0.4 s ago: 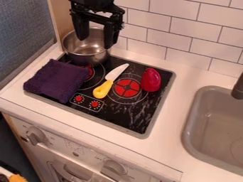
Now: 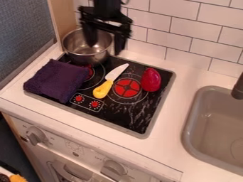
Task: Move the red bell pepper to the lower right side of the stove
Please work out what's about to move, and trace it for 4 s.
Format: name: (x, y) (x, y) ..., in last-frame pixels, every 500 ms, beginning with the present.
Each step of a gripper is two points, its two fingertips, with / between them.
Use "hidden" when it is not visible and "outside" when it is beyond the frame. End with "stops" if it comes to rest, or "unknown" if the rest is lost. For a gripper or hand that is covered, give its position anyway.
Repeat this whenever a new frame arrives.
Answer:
red bell pepper: (151, 80) (150, 80) (149, 80) (150, 81) (151, 81) (154, 78) (148, 89) (142, 101) (136, 112)
black robot gripper: (92, 46)/(117, 54) (110, 58)/(135, 67) (129, 70)/(153, 80) (137, 77)/(161, 87) (139, 78)/(157, 86) (140, 75)/(160, 83) (135, 84)/(157, 93) (129, 93)/(153, 103) (123, 101)/(150, 112)

